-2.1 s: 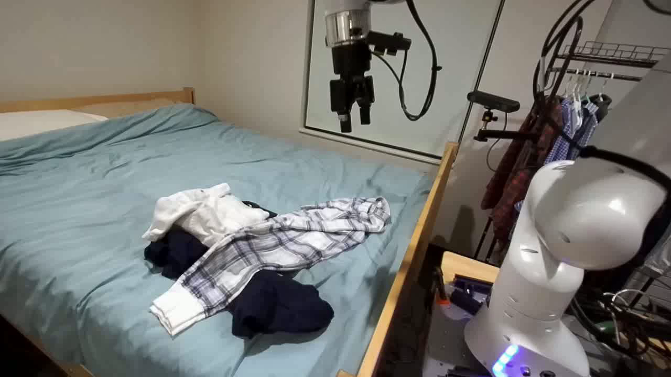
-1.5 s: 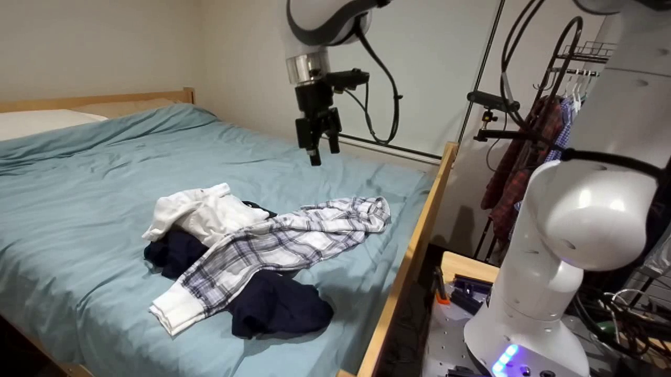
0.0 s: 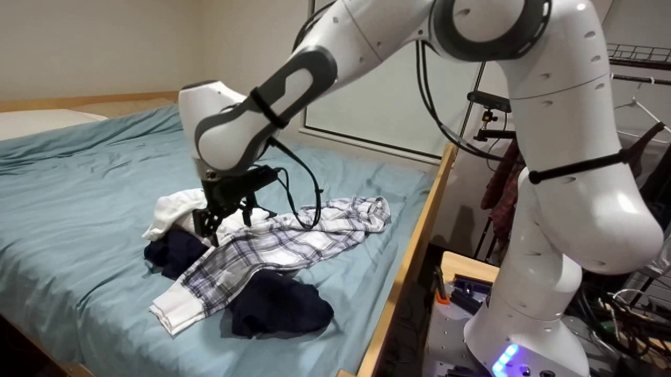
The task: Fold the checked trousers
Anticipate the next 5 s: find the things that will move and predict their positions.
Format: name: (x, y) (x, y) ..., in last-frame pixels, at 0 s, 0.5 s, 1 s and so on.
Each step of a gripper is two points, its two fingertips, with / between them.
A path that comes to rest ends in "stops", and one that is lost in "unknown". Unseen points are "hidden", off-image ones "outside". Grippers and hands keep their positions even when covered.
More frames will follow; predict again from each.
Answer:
gripper: (247, 225)/(218, 244) (223, 236)/(195, 260) (217, 240)/(187, 264) (210, 250)/(176, 276) (206, 256)/(175, 282) (169, 273)/(131, 298) (163, 302)/(122, 327) (179, 298)/(139, 322) (194, 303)/(164, 321) (185, 308)/(172, 315) (181, 304)/(176, 307)

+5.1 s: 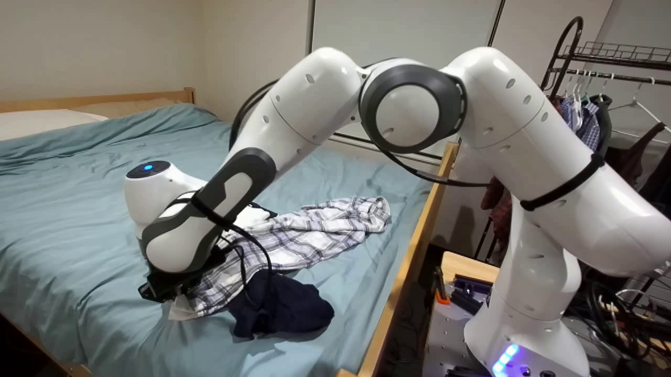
checked trousers: (272, 249) (277, 245) (275, 244) (265, 248) (261, 249) (264, 248) (273, 245) (278, 242) (291, 239) (309, 233) (320, 229)
navy garment: (278, 305) (278, 304) (274, 303) (265, 303) stops
gripper: (182, 302)/(177, 304) (194, 278)/(189, 280) (177, 280)/(173, 282) (141, 298)/(136, 302) (133, 306)/(129, 308) (148, 293)/(145, 296) (202, 261)/(198, 263) (211, 259)/(208, 260) (254, 230)/(251, 230) (319, 207)/(316, 207) (328, 203)/(326, 203)

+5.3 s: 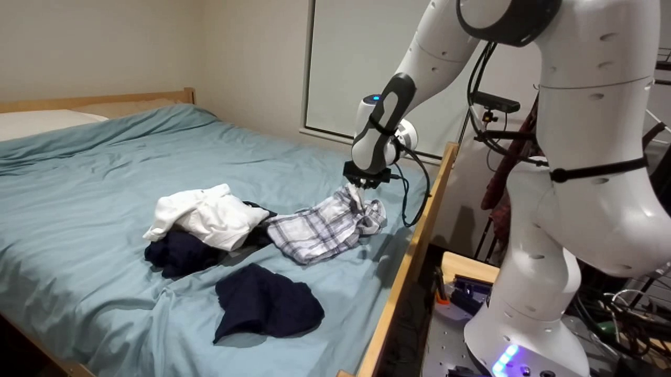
checked trousers: (326, 226) (329, 226) (333, 226) (336, 227) stops
gripper: (360, 192)/(358, 192) (392, 184)/(389, 183) (378, 178)/(370, 175) (349, 185)/(329, 178) (310, 223)/(282, 218) (320, 235)/(295, 240) (313, 229)/(289, 240) (315, 227)/(293, 241) (311, 240)/(288, 254) (313, 239)/(291, 253) (319, 237)/(297, 252)

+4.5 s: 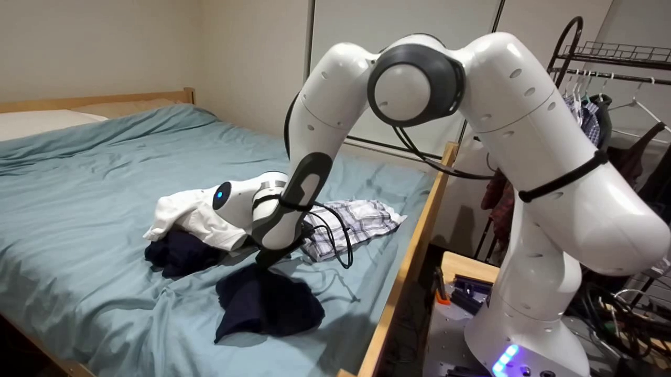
checked trousers: (340, 227) (341, 227) (341, 227) (341, 227) (341, 227) (341, 227) (339, 227) (333, 225) (328, 223) stops
gripper: (313, 239)/(291, 254) (319, 238)/(297, 252) (324, 236)/(303, 250) (325, 238)/(304, 251) (332, 245)/(312, 257) (328, 251)/(313, 259) (319, 256)/(314, 258) (308, 240)/(306, 241) (289, 225)/(286, 226) (267, 225)/(264, 225) (322, 243)/(319, 243)

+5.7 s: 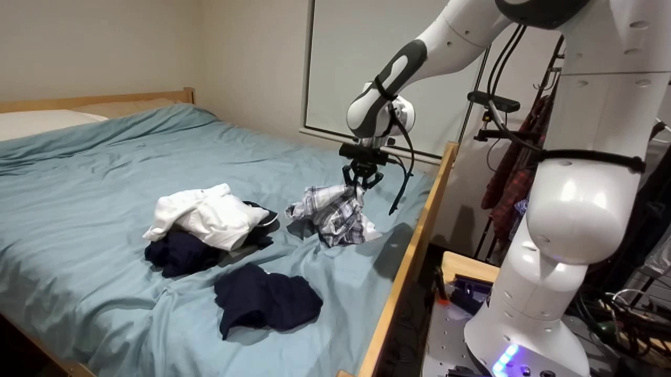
checked trousers: (335, 215) (343, 218) (341, 220) (334, 221) (326, 225) stops
gripper: (360, 198)/(357, 197) (376, 222)/(373, 221) (381, 230)/(378, 228) (361, 220)/(348, 214) (347, 216)/(324, 209) (353, 215)/(331, 208) (360, 219)/(348, 216) (372, 229)/(371, 229) (375, 219)/(366, 217) (367, 182)/(344, 181) (363, 182)/(337, 183)

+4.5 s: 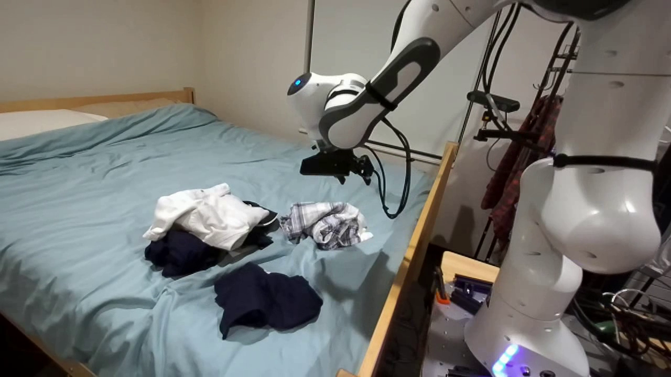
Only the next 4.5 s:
gripper: (368, 183)/(346, 182) (365, 182)/(339, 183) (331, 189)/(304, 193) (331, 190)/(303, 193) (329, 192)/(302, 194) (329, 192)/(301, 194) (317, 193)/(292, 194) (308, 198)/(283, 199) (309, 196)/(285, 202) (306, 201)/(282, 208)

